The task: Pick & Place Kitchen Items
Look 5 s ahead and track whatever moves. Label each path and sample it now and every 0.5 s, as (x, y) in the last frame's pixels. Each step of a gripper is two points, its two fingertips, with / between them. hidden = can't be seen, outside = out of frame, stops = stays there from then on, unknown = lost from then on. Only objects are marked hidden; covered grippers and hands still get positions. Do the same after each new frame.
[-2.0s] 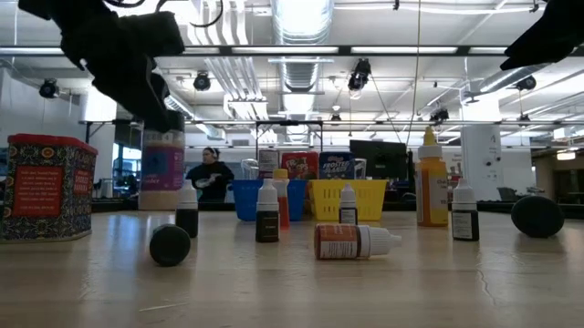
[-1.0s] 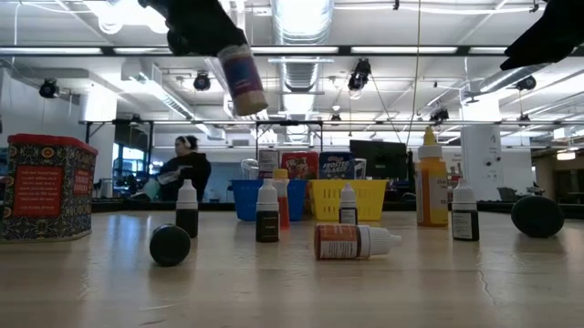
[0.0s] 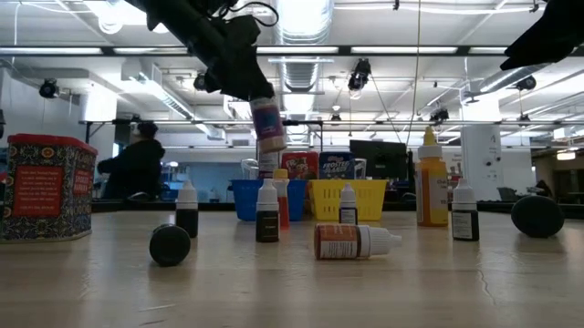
spice jar with purple label: (266, 119) (272, 146) (277, 172) (283, 179) stops
robot's left gripper: (264, 103)/(272, 95) (266, 122)/(275, 116) (277, 160)/(287, 157) (282, 165)/(294, 160) (257, 130)/(264, 121) (198, 56)/(171, 33) (120, 67)/(44, 52) (101, 96)/(18, 94) (106, 146)/(27, 146) (104, 168)/(19, 166) (96, 173)/(26, 172)

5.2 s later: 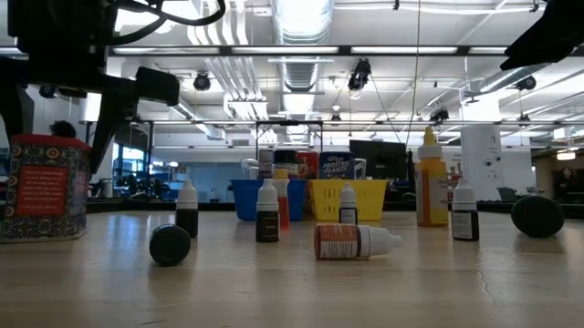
patterned tin with red lid: (47, 189) (44, 186) (96, 169) (212, 118) (242, 139) (267, 159) (269, 174) (272, 190) stops
robot's left gripper: (90, 174)/(26, 172) (76, 175)/(7, 168) (107, 159)/(56, 153) (225, 103)/(218, 97) (241, 110)/(239, 107) (261, 156)/(256, 156) (268, 181)/(262, 184) (261, 150)/(253, 150) (250, 72)/(252, 61) (229, 67)/(231, 51) (225, 95)/(227, 79)

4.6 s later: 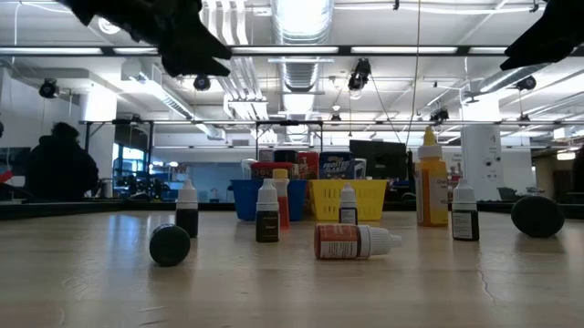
robot's left gripper: (229, 73)/(231, 57) (228, 88)/(228, 71) (227, 77)/(225, 59) (225, 75)/(225, 59) (224, 77)/(225, 61) stops
robot's right gripper: (504, 56)/(499, 70) (499, 50)/(496, 66) (499, 50)/(496, 66) (483, 65)/(480, 79) (427, 11)/(432, 36) outside/(393, 22) outside outside outside outside outside

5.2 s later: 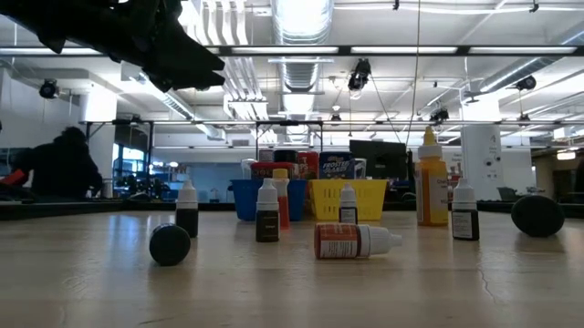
orange snack packet: hidden hidden hidden hidden (575, 153) (440, 28) hidden hidden hidden hidden (286, 3)
robot's left gripper: (224, 80)/(224, 65) (223, 81)/(223, 66) (223, 81)/(223, 66) (223, 81)/(223, 66) (223, 81)/(223, 66) (223, 82)/(223, 67) (223, 83)/(222, 68) (222, 84)/(223, 68) (222, 84)/(224, 64) outside outside

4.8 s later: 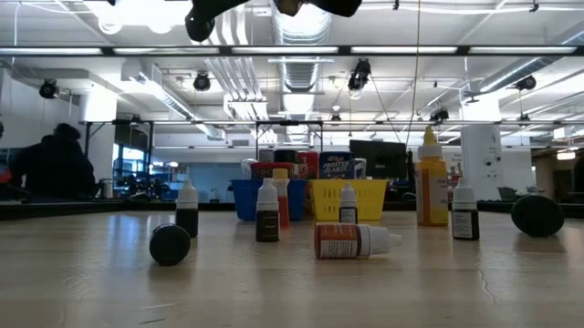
orange snack packet: (289, 3) (280, 3) (271, 4) (266, 5) (266, 7) (255, 42) (244, 82) (253, 114) (258, 143) (261, 166) (260, 177)
robot's left gripper: outside outside outside outside outside (260, 19)/(260, 19) (251, 55)/(251, 55) (257, 89)/(257, 89) (261, 114)/(261, 114) (267, 140)/(267, 140) (265, 152)/(265, 152)
robot's right gripper: outside outside outside outside (269, 4)/outside (319, 25)/(327, 13) (385, 36)/(401, 33) (406, 49)/(421, 51) (414, 59)/(427, 61) stops

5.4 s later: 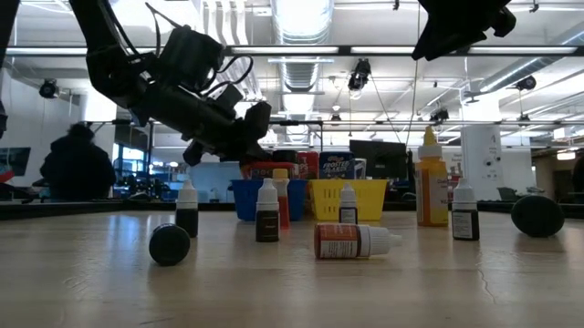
robot's left gripper: (266, 158)/(266, 158) (265, 146)/(274, 142) (258, 92)/(264, 85) (215, 67)/(218, 59) (207, 45)/(209, 35) (194, 59)/(195, 51) (169, 47)/(168, 37) (166, 55)/(165, 45) (165, 56)/(163, 48) (163, 60)/(161, 52) (163, 61)/(161, 53)
robot's right gripper: (413, 58)/(425, 59) (413, 58)/(425, 59) (412, 58)/(426, 59) (409, 55)/(424, 57) (406, 44)/(419, 46) (406, 40)/(416, 43) (407, 44)/(416, 47) (374, 10)/(382, 19) outside/(372, 6) (422, 36)/(427, 50) (424, 54)/(431, 66)

